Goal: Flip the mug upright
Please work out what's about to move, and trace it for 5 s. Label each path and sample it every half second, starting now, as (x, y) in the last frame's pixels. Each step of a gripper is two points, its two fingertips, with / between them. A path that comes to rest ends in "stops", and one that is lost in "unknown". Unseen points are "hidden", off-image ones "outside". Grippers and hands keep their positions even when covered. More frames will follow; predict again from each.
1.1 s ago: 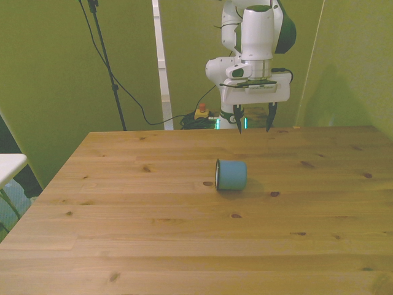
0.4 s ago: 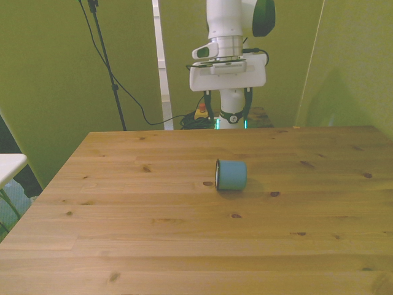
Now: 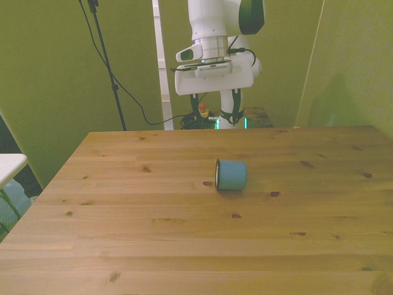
blue enamel mug: (231, 175) (231, 175) (231, 175) (231, 175) (231, 175) (231, 175) (236, 175) (244, 174) (252, 174) (237, 164) (222, 154)
gripper: (203, 126)/(231, 123) (192, 150)/(219, 141) (206, 170)/(231, 156) (225, 168)/(247, 150) (230, 169)/(250, 149) (235, 169)/(253, 148) (237, 171)/(255, 149) (239, 168)/(252, 153) (243, 162)/(247, 157) (246, 155)/(246, 155) (231, 124)/(231, 124)

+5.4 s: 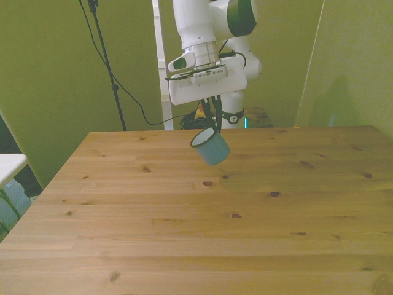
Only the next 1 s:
blue enamel mug: (211, 146) (202, 155) (194, 164)
gripper: (216, 129)/(217, 129) (203, 139)/(203, 139) (202, 152)/(202, 152)

